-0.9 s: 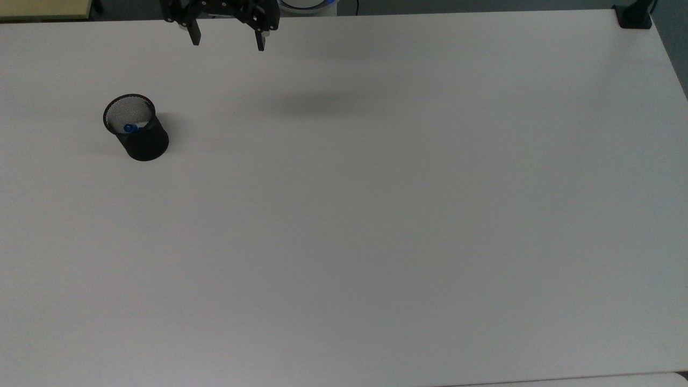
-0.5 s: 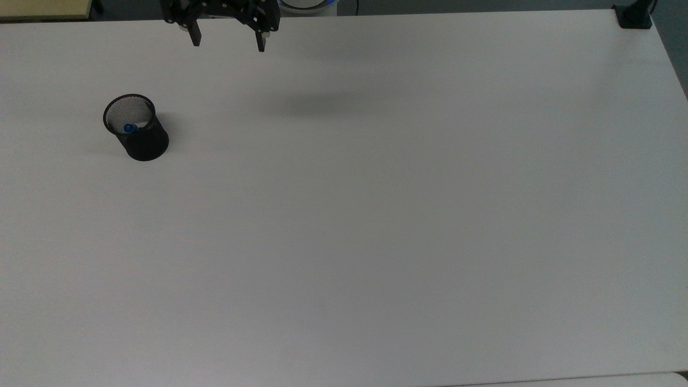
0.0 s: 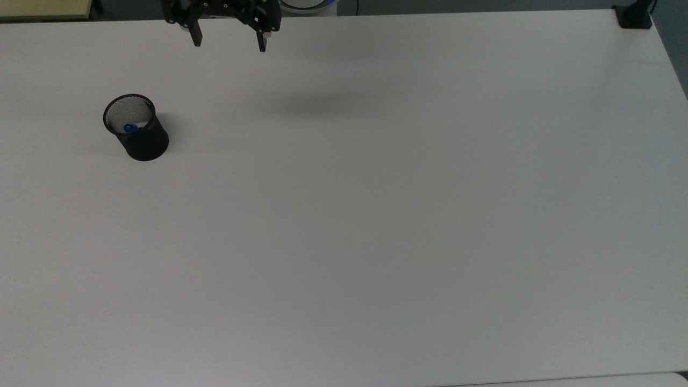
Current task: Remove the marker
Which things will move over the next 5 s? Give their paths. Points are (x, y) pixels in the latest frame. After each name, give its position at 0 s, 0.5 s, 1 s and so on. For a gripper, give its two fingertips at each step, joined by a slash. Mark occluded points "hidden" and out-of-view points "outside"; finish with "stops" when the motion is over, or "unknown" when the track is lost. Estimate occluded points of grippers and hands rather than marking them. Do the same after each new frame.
white marker with blue cap: (138, 127) (138, 127) (138, 127) (138, 127) (138, 127) (138, 127) (138, 127) (138, 127) (137, 126) (118, 101) (150, 60)
gripper: (202, 43)/(260, 47) (203, 43)/(261, 47) (203, 44)/(261, 48) (201, 45)/(259, 47) (143, 41)/(204, 40) (96, 76)/(153, 78) (108, 117)/(148, 119) (120, 136)/(150, 137) (127, 138)/(137, 138) (105, 120)/(115, 121) (123, 61)/(135, 61)

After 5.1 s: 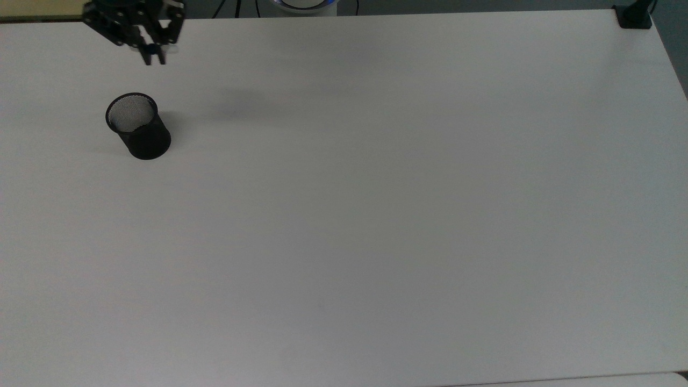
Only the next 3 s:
white marker with blue cap: (163, 49) (244, 94) (281, 139) (282, 154) stops
gripper: (150, 62)/(161, 61) (247, 112)/(257, 112) (274, 165)/(283, 164) (276, 186)/(285, 185) (257, 179)/(298, 180) (234, 91)/(291, 94) outside/(269, 4)

